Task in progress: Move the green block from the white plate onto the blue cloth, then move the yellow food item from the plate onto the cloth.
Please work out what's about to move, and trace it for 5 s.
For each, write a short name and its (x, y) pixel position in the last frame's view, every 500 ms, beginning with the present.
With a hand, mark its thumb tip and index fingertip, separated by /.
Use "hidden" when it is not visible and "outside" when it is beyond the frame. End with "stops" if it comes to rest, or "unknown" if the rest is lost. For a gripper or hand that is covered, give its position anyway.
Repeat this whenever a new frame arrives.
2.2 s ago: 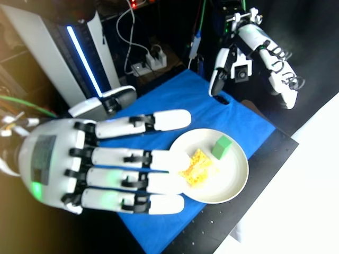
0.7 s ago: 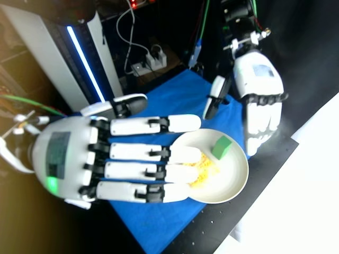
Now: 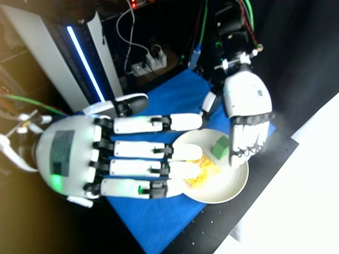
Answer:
green block: (222, 147) (222, 147) (221, 146) (218, 141) (222, 132) (219, 113) (200, 102) (188, 97) (184, 106) (185, 108) (186, 109)
left robot hand: (147, 100)/(201, 121) (148, 99)/(202, 120) (148, 98)/(202, 118) (149, 96)/(202, 111) (149, 95)/(202, 110) (150, 95)/(202, 110) (150, 95)/(202, 110) (152, 95)/(203, 109) stops
right robot hand: (201, 127)/(235, 167) (200, 133)/(228, 167) (201, 136)/(225, 164) (210, 138)/(220, 153) (215, 130)/(223, 143) (213, 111)/(218, 122) (194, 99)/(196, 107) (183, 95)/(180, 103) (177, 102)/(171, 111) (177, 103)/(172, 111) (174, 100)/(172, 111)

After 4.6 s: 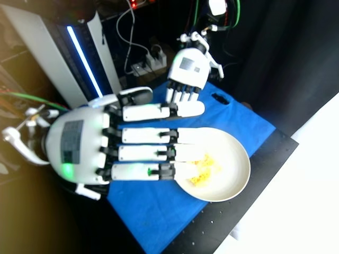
yellow food item: (199, 167) (199, 167) (199, 167) hidden hidden hidden hidden (208, 170) (199, 158) (189, 143) (179, 128)
left robot hand: (151, 94)/(203, 108) (151, 94)/(203, 108) (168, 104)/(232, 115) (182, 124)/(237, 132) (195, 145)/(242, 149) (201, 160)/(240, 165) (203, 164)/(229, 168) (203, 165)/(222, 169) (194, 155)/(213, 156) (182, 141)/(203, 140) (171, 127)/(194, 123)
right robot hand: (177, 103)/(172, 111) (173, 99)/(172, 111) (175, 86)/(190, 113) (192, 88)/(226, 111) (208, 91)/(262, 110) (216, 93)/(277, 112) (211, 93)/(273, 115) (210, 92)/(271, 115) (212, 93)/(272, 116) (216, 95)/(273, 117) (219, 96)/(275, 118)

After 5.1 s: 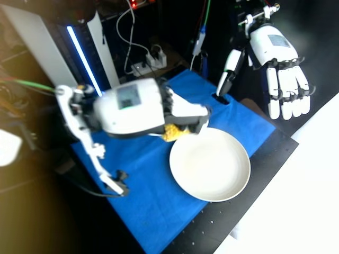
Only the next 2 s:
yellow food item: (173, 126) (150, 119) (144, 128) stops
left robot hand: (165, 125)/(189, 121) (144, 125)/(163, 114) (138, 133)/(156, 123) stops

